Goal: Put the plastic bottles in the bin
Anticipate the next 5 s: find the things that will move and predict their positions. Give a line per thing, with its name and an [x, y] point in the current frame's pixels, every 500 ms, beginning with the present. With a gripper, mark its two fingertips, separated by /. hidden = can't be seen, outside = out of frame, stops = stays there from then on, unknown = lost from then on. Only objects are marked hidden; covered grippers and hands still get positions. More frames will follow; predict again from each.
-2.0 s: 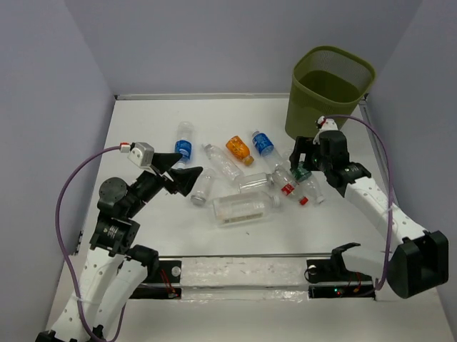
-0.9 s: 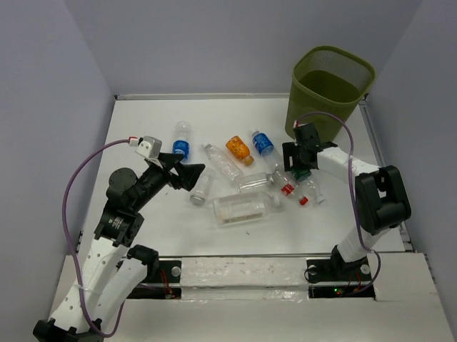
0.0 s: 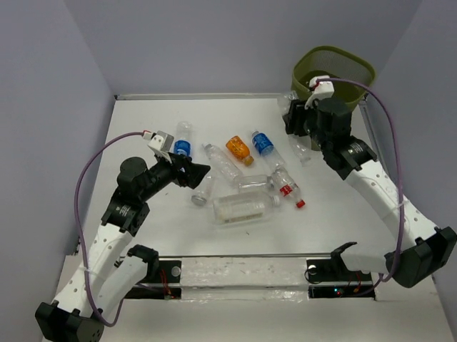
clear bottle with green label: [294, 128] [328, 41] [320, 94] hidden hidden hidden hidden hidden hidden hidden hidden
small clear bottle with silver cap: [204, 187] [202, 187] [203, 187] [202, 187] [203, 174] [204, 158] [210, 136] [256, 90] [296, 71] [312, 61] [304, 59]
bottle with red label and cap: [287, 187] [287, 187] [287, 187] [287, 187] [287, 187] [287, 187] [287, 186] [297, 178] [295, 187] [291, 193] [289, 196]
robot's left gripper: [192, 158]/[210, 166] [190, 158]/[208, 166] [178, 170]/[200, 170] [188, 181]/[210, 181] [188, 186]/[208, 186] [188, 182]/[207, 182] [201, 137]/[221, 139] [249, 84]/[270, 86] [288, 70]/[307, 68] [305, 58]/[325, 55] [293, 61]/[313, 60]
robot's right gripper: [287, 115]/[302, 113] [321, 26]/[340, 26] [310, 53]/[338, 53] [255, 146]/[277, 141] [273, 171]/[293, 169] [278, 178]/[298, 177] [279, 177]/[291, 177] [295, 162]/[306, 163] [290, 178]/[300, 178] [288, 181]/[298, 181] [285, 185]/[293, 184]

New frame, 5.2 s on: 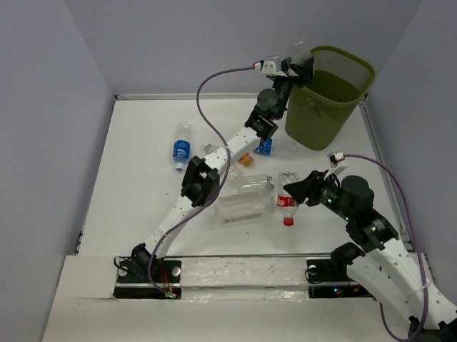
bottle with red label and cap: [288, 197] [287, 197] [294, 174] [317, 106] [341, 66] [319, 98] hidden hidden [320, 108] stops
clear bottle with blue label: [182, 145] [182, 145] [182, 145] [182, 145] [182, 145] [182, 145] [184, 142] [195, 139] [221, 150] [230, 151] [295, 104]
robot's left gripper: [290, 57]/[311, 56] [293, 60]/[316, 60] [287, 48]/[313, 52] [201, 100]/[227, 95] [160, 148]/[182, 138] [167, 150]/[189, 142] [172, 151]/[186, 147] [197, 142]/[213, 140] [219, 157]/[234, 160] [223, 157]/[240, 163] [202, 141]/[224, 152]
robot's right gripper: [284, 186]/[292, 185] [283, 186]/[291, 185] [289, 170]/[298, 169] [318, 83]/[333, 84] [339, 43]/[366, 48] [323, 59]/[348, 62] [263, 91]/[284, 85] [239, 105]/[254, 106] [225, 125]/[238, 125] [223, 133]/[229, 133] [320, 40]/[332, 44]

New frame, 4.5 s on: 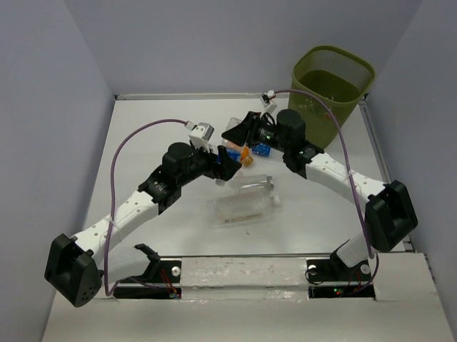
clear bottle with blue label: [231, 150] [299, 101] [344, 68] hidden [334, 107] stops
large clear square bottle: [243, 208] [243, 208] [243, 208] [243, 208] [243, 208] [243, 209] [242, 212] [238, 208] [233, 187] [281, 110] [334, 72]
small clear bottle with silver cap: [256, 184] [256, 184] [256, 184] [256, 184] hidden hidden hidden hidden hidden [257, 200] [256, 206]
robot's left gripper: [222, 157]/[241, 164] [200, 141]/[223, 152] [189, 145]/[214, 153] [171, 143]/[198, 146] [163, 142]/[191, 143] [165, 142]/[193, 143] [167, 142]/[194, 144] [163, 142]/[190, 143] [154, 142]/[182, 140] [161, 143]/[188, 143] [161, 143]/[188, 143]
robot's right gripper: [224, 132]/[230, 131] [329, 35]/[341, 39] [333, 59]/[357, 66] [235, 148]/[249, 129] [233, 212]/[242, 190] [231, 208]/[239, 185] [230, 223]/[235, 200] [225, 229]/[229, 207] [215, 202]/[223, 180] [294, 59]/[323, 52] [326, 46]/[356, 45]

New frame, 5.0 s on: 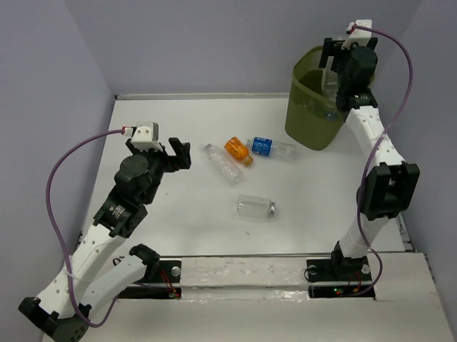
large clear square bottle: [332, 77] [327, 85] [322, 93] stops
small clear bottle with silver cap: [256, 207] [256, 203] [257, 200] [257, 162] [280, 90] hidden hidden hidden hidden hidden hidden
clear bottle with blue label: [272, 148] [272, 148] [272, 148] [272, 148] [272, 148] [272, 148] [272, 148] [272, 149] [271, 143] [293, 83] [326, 53]
robot's left gripper: [161, 143]/[188, 143] [164, 143]/[191, 143] [165, 143]/[192, 144] [166, 143]/[192, 144] [170, 143]/[196, 145] [175, 145]/[201, 147] stops
robot's right gripper: [326, 46]/[355, 45] [252, 110]/[274, 96] [247, 199]/[262, 183] [243, 203]/[253, 189] [276, 82]/[300, 73] [307, 69]/[335, 63] [247, 132]/[263, 116] [260, 148]/[273, 132] [264, 154]/[273, 143] [273, 90]/[290, 77] [319, 58]/[342, 53]

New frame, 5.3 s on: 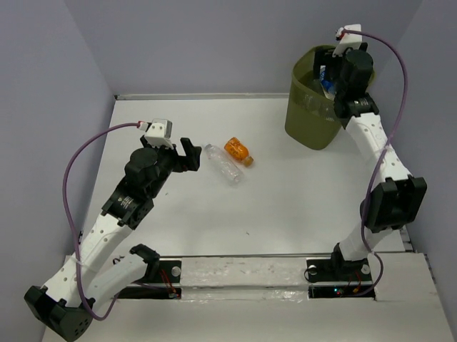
small orange bottle: [239, 151] [239, 151] [239, 151] [241, 139] [296, 96] hidden [316, 80] stops
slim clear bottle with white cap: [224, 164] [224, 164] [224, 164] [224, 164] [224, 164] [224, 164] [223, 163] [225, 151] [331, 37] [331, 78] [334, 80]
robot's left gripper: [174, 144]/[200, 147] [172, 144]/[198, 146] [172, 144]/[198, 146] [172, 144]/[198, 146] [171, 144]/[197, 146] [171, 143]/[197, 146] [167, 143]/[193, 144] stops
robot's right gripper: [316, 59]/[344, 55] [234, 140]/[253, 129] [229, 153]/[245, 144] [234, 139]/[246, 132] [320, 44]/[341, 42] [286, 70]/[315, 62] [216, 172]/[232, 158] [225, 161]/[234, 153] [317, 55]/[335, 53] [319, 72]/[347, 70] [297, 107]/[314, 95]

